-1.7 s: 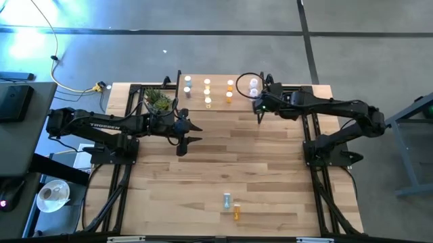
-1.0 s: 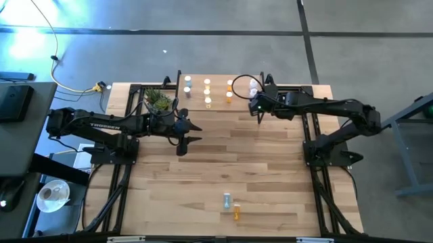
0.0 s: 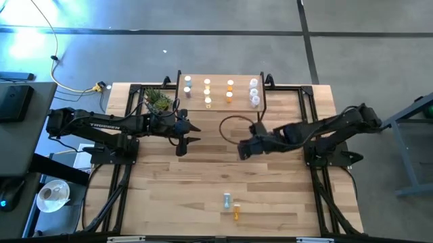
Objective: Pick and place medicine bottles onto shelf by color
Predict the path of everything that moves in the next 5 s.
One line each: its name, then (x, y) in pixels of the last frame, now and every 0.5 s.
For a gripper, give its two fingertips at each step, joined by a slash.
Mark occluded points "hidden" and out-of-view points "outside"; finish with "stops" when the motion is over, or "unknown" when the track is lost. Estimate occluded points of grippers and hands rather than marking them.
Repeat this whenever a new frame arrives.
orange medicine bottle: (236, 212) (236, 212) (236, 212) (236, 212) hidden hidden hidden hidden hidden (230, 184) (226, 171)
robot's left gripper: (201, 132)/(201, 139) (199, 133)/(199, 140) (196, 138)/(196, 145) (192, 133)/(194, 140) (195, 131)/(197, 137) (195, 131)/(197, 137) (195, 131)/(197, 137) (195, 131)/(197, 137) (195, 132)/(197, 138) stops
robot's right gripper: (241, 145)/(247, 143) (225, 154)/(229, 150) (223, 161)/(229, 157) (229, 183)/(236, 179) (236, 200)/(243, 198) (233, 206)/(240, 204) (234, 207)/(242, 205) (238, 207)/(243, 206) (234, 201)/(239, 200) (228, 185)/(232, 183) (228, 164)/(232, 161)

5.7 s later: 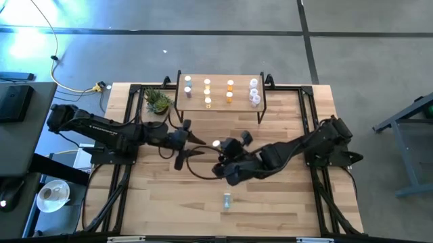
orange medicine bottle: (219, 149) (202, 153) (200, 153) (200, 152) (200, 149) (202, 142) (200, 143) (199, 142) (199, 142) (199, 142) (203, 136)
robot's left gripper: (206, 144)/(205, 152) (207, 149)/(205, 158) (206, 152)/(204, 160) (207, 150)/(205, 157) (207, 150)/(205, 155) (207, 142)/(207, 146) stops
robot's right gripper: (216, 146)/(220, 142) (198, 153)/(200, 148) (197, 152)/(199, 147) (196, 151)/(198, 146) (196, 152)/(198, 146) (207, 155)/(210, 145) (206, 146)/(207, 136) (197, 145)/(198, 135) stops

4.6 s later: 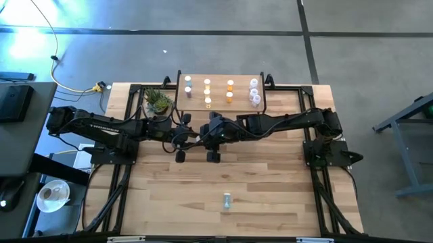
orange medicine bottle: (199, 142) (204, 135) (210, 127) (214, 122) hidden (236, 126) (234, 118) (232, 109) (231, 107) stops
robot's right gripper: (198, 143)/(199, 138) (198, 143)/(199, 138) (202, 137)/(203, 132) (215, 120)/(216, 114) (229, 117)/(231, 112) (231, 124)/(233, 120) (229, 121)/(231, 117) (226, 108)/(229, 104) (227, 105)/(230, 101) stops

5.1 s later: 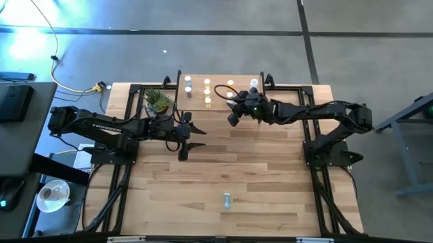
robot's right gripper: (227, 103)/(230, 100) (226, 103)/(229, 100) (227, 102)/(231, 97) (224, 102)/(229, 96) (223, 101)/(228, 95) (224, 89)/(229, 83) (224, 84)/(230, 78) (225, 92)/(232, 87) (225, 96)/(231, 91) stops

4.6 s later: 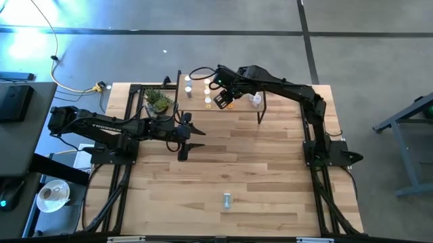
robot's right gripper: (226, 96)/(232, 92) (226, 98)/(232, 94) (227, 96)/(233, 91) (227, 96)/(233, 92) (229, 94)/(232, 92) (229, 94)/(232, 91) (228, 94)/(232, 91) (228, 94)/(233, 90) (227, 92)/(231, 88) (226, 96)/(230, 91) (229, 122)/(233, 116)

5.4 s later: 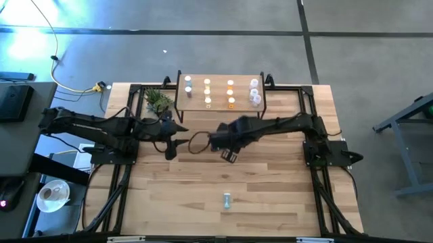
light blue medicine bottle: (227, 200) (227, 200) (227, 200) hidden hidden hidden hidden hidden hidden (188, 184) (186, 182)
robot's left gripper: (189, 131)/(191, 140) (184, 132)/(187, 141) (182, 144)/(184, 152) (183, 150)/(184, 159) (182, 152)/(183, 161) (182, 152)/(183, 161) (182, 152)/(183, 161) (181, 165)/(179, 174) (182, 178)/(176, 187) (184, 177)/(179, 186) (186, 173)/(181, 183)
robot's right gripper: (233, 142)/(236, 135) (227, 167)/(232, 162) (224, 181)/(229, 177) (224, 195)/(232, 190) (224, 205)/(233, 201) (225, 206)/(233, 203) (226, 204)/(230, 202) (217, 203)/(220, 201) (201, 196)/(203, 192) (189, 186)/(191, 183) (186, 184)/(188, 180)

